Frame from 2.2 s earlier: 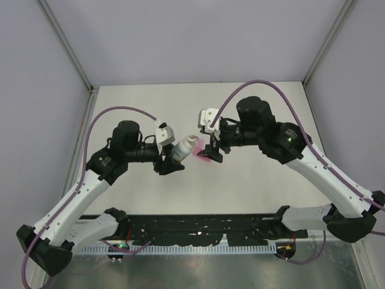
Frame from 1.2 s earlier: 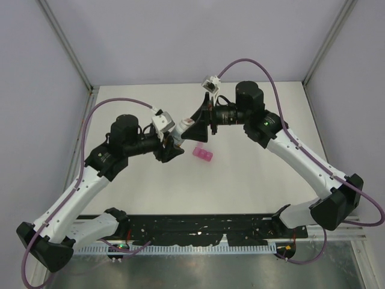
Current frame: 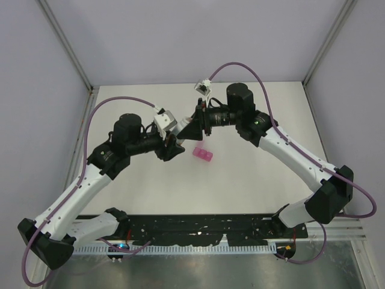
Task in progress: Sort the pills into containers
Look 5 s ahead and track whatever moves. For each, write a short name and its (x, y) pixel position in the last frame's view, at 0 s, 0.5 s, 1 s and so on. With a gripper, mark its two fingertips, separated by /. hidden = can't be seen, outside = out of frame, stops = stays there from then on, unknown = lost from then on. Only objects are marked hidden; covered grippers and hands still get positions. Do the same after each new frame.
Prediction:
white pill bottle: (182, 131) (184, 134) (186, 140) (189, 141) (190, 138) (190, 134) (190, 130) stops
robot's left gripper: (178, 138)/(185, 148) (181, 141)/(187, 152) (185, 144)/(190, 166) (186, 141)/(190, 161) (191, 135)/(194, 153) (191, 130)/(194, 148) (190, 132)/(193, 147) stops
robot's right gripper: (178, 137)/(181, 130) (181, 140)/(184, 133) (185, 143)/(187, 133) (191, 148)/(191, 136) (190, 141)/(190, 129) (190, 139)/(190, 126) (191, 136)/(191, 124) stops

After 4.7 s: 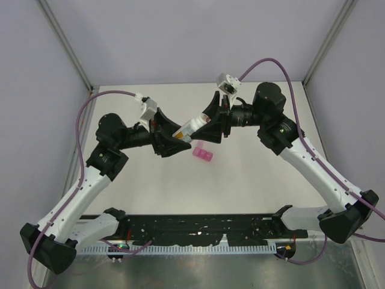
white pill bottle: (191, 128) (191, 129) (188, 129) (182, 132) (181, 145) (180, 145) (182, 145) (187, 148) (188, 149) (190, 151) (191, 151)
robot's left gripper: (190, 132)/(191, 144) (190, 133)/(191, 144) (187, 132)/(189, 143) (179, 133)/(183, 144) (176, 146)/(181, 156) (173, 148)/(179, 157) (174, 150)/(181, 157) (177, 152)/(184, 159) (178, 152)/(185, 160) stops
robot's right gripper: (191, 135)/(191, 124) (191, 137)/(191, 123) (192, 142)/(193, 122) (202, 146)/(209, 125) (205, 146)/(216, 130) (205, 150)/(216, 136) (206, 154)/(217, 141) (208, 156)/(220, 144) (208, 157)/(219, 145) (207, 159)/(219, 148) (207, 159)/(219, 148)

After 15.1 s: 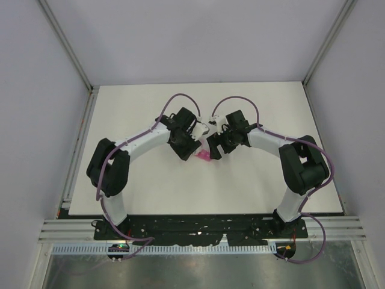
robot's right gripper: (211, 158)/(223, 148) (211, 158)/(223, 148) (210, 158)/(222, 149) (206, 158)/(216, 149) (203, 156)/(212, 147) (201, 154)/(208, 145) (199, 151)/(205, 143) (197, 153)/(203, 145) (196, 155)/(201, 146) (197, 154)/(202, 144) (199, 155)/(204, 142)

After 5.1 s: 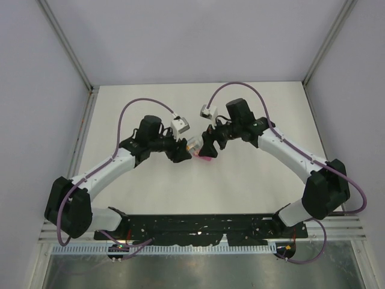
robot's left gripper: (187, 148)/(192, 156) (190, 147)/(194, 155) (191, 145)/(195, 154) (194, 148)/(196, 160) (197, 154)/(195, 166) stops
robot's right gripper: (199, 155)/(204, 142) (197, 153)/(202, 137) (200, 154)/(204, 135) (208, 152)/(213, 130) (208, 152)/(210, 127) (204, 148)/(205, 127) (203, 145)/(203, 127) (200, 146)/(200, 132) (198, 144)/(198, 135) (194, 141)/(194, 135) (189, 139)/(189, 134)

